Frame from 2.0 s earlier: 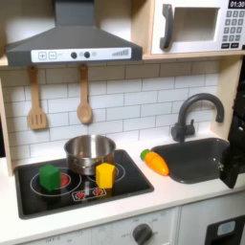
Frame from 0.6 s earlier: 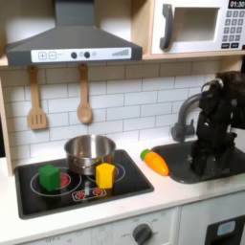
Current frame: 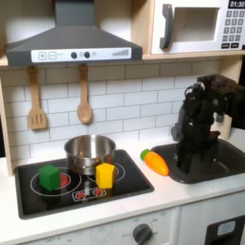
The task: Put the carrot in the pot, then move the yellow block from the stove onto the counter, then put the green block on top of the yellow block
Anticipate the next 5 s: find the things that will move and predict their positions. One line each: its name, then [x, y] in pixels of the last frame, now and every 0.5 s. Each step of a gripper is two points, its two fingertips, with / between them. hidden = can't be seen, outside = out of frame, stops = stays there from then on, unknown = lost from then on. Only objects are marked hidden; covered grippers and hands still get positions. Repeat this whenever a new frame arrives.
orange toy carrot: [155, 162] [155, 162] [155, 162] [155, 162] [155, 162] [155, 162] [155, 162] [155, 162] [153, 163] [151, 164] [149, 164]
gripper: [182, 171]/[200, 163] [173, 168]/[191, 161] [169, 162]/[186, 155] [161, 155]/[177, 149] [153, 148]/[169, 141] [150, 149]/[165, 143] [148, 156]/[164, 150] [147, 160]/[162, 155] [146, 163]/[161, 157] [142, 168]/[156, 162] [141, 171]/[154, 165]

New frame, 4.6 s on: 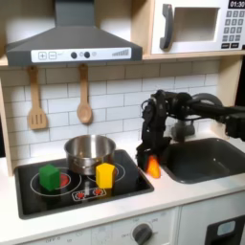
orange toy carrot: [150, 164] [149, 164] [147, 165] [145, 162] [142, 155] [135, 147] [125, 142] [114, 139] [100, 139] [93, 139] [93, 144]
gripper: [141, 169]/[156, 163] [141, 171]/[153, 165] [140, 172]/[150, 167] [139, 169]/[149, 164] [136, 164]/[146, 159] [131, 146]/[141, 140] [123, 144]/[133, 138] [107, 145]/[117, 139] [91, 146]/[101, 139] [87, 146]/[97, 140] [87, 153]/[97, 146]

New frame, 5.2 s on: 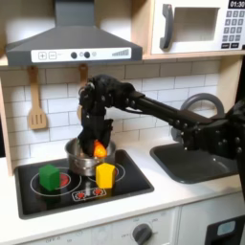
orange toy carrot: [94, 146] [93, 154] stops
gripper: [87, 154]/[97, 148] [85, 157]/[99, 147] [86, 153]/[100, 144] [90, 147]/[104, 138] [102, 148]/[118, 138] [108, 156]/[124, 146] [124, 167]/[141, 156] [128, 176]/[146, 165] [118, 175]/[134, 164] [106, 176]/[122, 165] [104, 175]/[120, 166]

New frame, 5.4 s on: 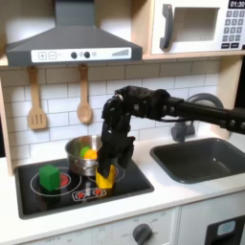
gripper: [103, 175]/[118, 166] [99, 177]/[115, 169] [96, 178]/[112, 169] [96, 178]/[112, 170] [98, 185]/[113, 176] [99, 186]/[114, 177] [102, 188]/[112, 182] [105, 185]/[110, 183] [109, 171]/[124, 162] [111, 169]/[127, 159] [104, 165]/[119, 155]

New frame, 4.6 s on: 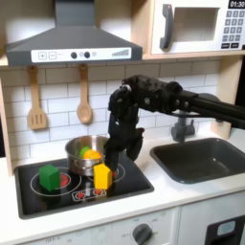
yellow block: [103, 176] [103, 176] [103, 176] [103, 176] [103, 176] [103, 176] [103, 176] [103, 176] [104, 176] [109, 176] [114, 175]
gripper: [110, 168]/[127, 159] [102, 164]/[118, 155] [99, 165]/[114, 155] [86, 168]/[102, 157] [81, 174]/[97, 164] [77, 185]/[93, 174] [66, 190]/[82, 178] [60, 190]/[76, 179] [72, 194]/[89, 183] [79, 194]/[95, 183] [85, 194]/[101, 183]

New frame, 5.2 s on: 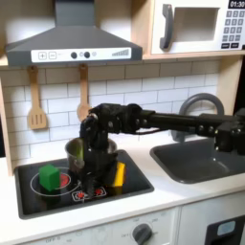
yellow block: [116, 174] [120, 173] [126, 171] [128, 170] stops
gripper: [88, 194]/[104, 183] [93, 192]/[109, 182] [103, 189]/[119, 179] [109, 189]/[124, 179] [115, 189]/[130, 179] [118, 184]/[134, 175] [117, 174]/[133, 165] [119, 173]/[135, 164] [122, 173]/[138, 164] [123, 177]/[139, 169] [122, 182]/[138, 174]

